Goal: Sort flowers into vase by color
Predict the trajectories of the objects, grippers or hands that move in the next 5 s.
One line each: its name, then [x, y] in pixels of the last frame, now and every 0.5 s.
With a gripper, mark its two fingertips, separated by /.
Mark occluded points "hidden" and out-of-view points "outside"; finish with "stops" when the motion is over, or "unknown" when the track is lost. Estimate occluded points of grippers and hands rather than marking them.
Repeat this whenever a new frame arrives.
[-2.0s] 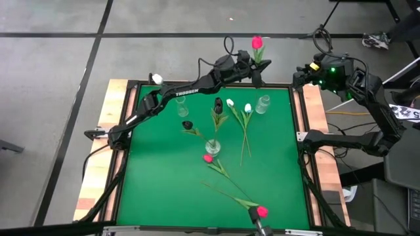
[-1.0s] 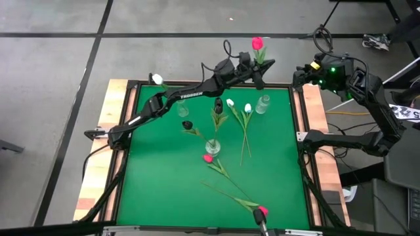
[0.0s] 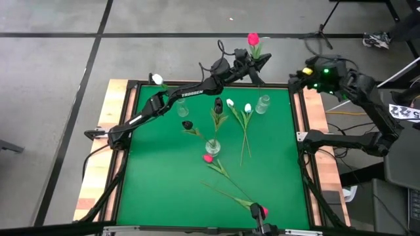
pink tulip: [256, 58] [255, 54] [257, 59] [258, 60] [258, 62] [255, 63] [253, 58] [269, 47] [304, 38] [289, 44] [278, 55]
robot's left gripper: [271, 54]/[271, 54] [271, 53]/[271, 53] [274, 59]/[274, 59] [274, 60]/[274, 60] [274, 60]/[274, 60] [274, 64]/[274, 65] [272, 62]/[269, 69] [269, 61]/[268, 66] [261, 62]/[260, 68] [216, 46]/[222, 51] [194, 61]/[197, 64]
robot's right gripper: [289, 75]/[296, 73] [268, 79]/[273, 73] [256, 79]/[262, 70] [255, 76]/[260, 69] [255, 74]/[256, 72] [257, 72]/[257, 72] [259, 68]/[259, 68] [269, 60]/[269, 60] [303, 50]/[303, 50] [279, 61]/[279, 61] [272, 68]/[272, 68]

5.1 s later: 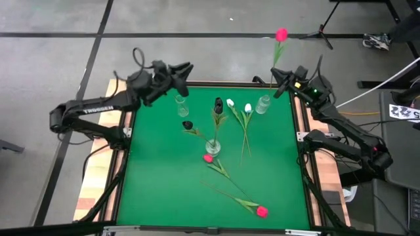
pink tulip: [277, 57] [274, 61] [274, 62] [281, 64] [278, 67] [278, 73] [279, 79] [279, 85] stops
robot's left gripper: [190, 63]/[193, 65] [176, 66]/[177, 67] [176, 69]/[176, 69] stops
robot's right gripper: [272, 68]/[272, 68] [271, 71]/[271, 71] [268, 71]/[268, 71] [276, 71]/[276, 71] [273, 75]/[273, 75] [274, 81]/[274, 81] [272, 84]/[272, 83] [269, 86]/[274, 81] [268, 90]/[273, 85] [272, 97]/[278, 93] [273, 107]/[276, 103]

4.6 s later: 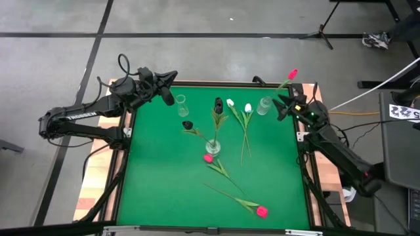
pink tulip: [224, 174] [224, 174] [224, 174] [224, 174] [224, 174] [224, 174] [224, 173] [225, 172] [221, 172] [225, 153] [248, 114]
robot's left gripper: [177, 72]/[177, 72] [177, 72]/[177, 72] [178, 76]/[178, 76] [179, 77]/[179, 77] [174, 78]/[174, 79] [171, 82]/[171, 82] [170, 86]/[170, 86] [167, 87]/[167, 87] stops
robot's right gripper: [273, 99]/[279, 95] [274, 108]/[276, 104] [276, 126]/[275, 121] [262, 143]/[261, 138] [238, 160]/[241, 152] [224, 173]/[229, 164] [223, 175]/[228, 167] [227, 173]/[229, 169] [226, 177]/[226, 177] [218, 159]/[218, 158] [250, 109]/[250, 109]

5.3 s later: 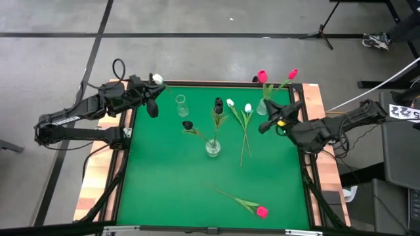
pink tulip: [268, 98] [274, 83] [275, 74] [279, 72] [285, 77] [285, 76] [286, 75] [283, 75] [275, 78] [272, 84] [271, 87]
robot's right gripper: [265, 99]/[265, 99] [273, 81]/[273, 81] [275, 67]/[275, 67] [280, 73]/[280, 73] [284, 75]/[284, 75] [283, 75]/[283, 75] [287, 72]/[287, 72] [279, 75]/[279, 75] [273, 77]/[273, 77] [272, 84]/[272, 83] [268, 89]/[271, 87]

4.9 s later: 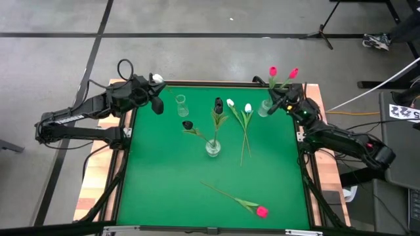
robot's left gripper: [165, 84]/[166, 84] [165, 85]/[165, 85] [166, 87]/[166, 87] [185, 133]/[185, 133] [201, 163]/[201, 164] [205, 176]/[203, 181] [217, 191]/[215, 200] [237, 194]/[235, 201] [235, 197]/[231, 205] [236, 193]/[233, 202] [234, 191]/[232, 198]
robot's right gripper: [269, 88]/[271, 87] [269, 83]/[275, 78] [277, 77]/[283, 70] [295, 81]/[298, 72] [294, 88]/[294, 81] [294, 99]/[291, 90] [300, 109]/[294, 99] [307, 115]/[300, 104] [307, 116]/[300, 106] stops

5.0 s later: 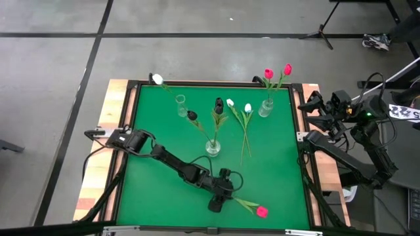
pink tulip: [241, 201] [241, 201] [250, 175] [258, 149] [266, 123] [266, 102] [265, 82] [265, 73] [264, 72] [264, 71] [265, 68]
robot's left gripper: [234, 191]/[232, 198] [231, 198]/[231, 198] [238, 198]/[238, 198] [252, 180]/[252, 180] [253, 130]/[253, 130] [256, 107]/[256, 107] [254, 86]/[254, 86] [254, 83]/[254, 83] [254, 81]/[254, 81] stops
robot's right gripper: [304, 117]/[297, 107] [304, 117]/[297, 107] [304, 117]/[297, 107] [333, 119]/[325, 105] [320, 109]/[317, 97] [291, 95]/[288, 86] [271, 87]/[267, 76] [252, 83]/[250, 70] [250, 81]/[248, 69] [254, 79]/[252, 67] [251, 74]/[251, 71]

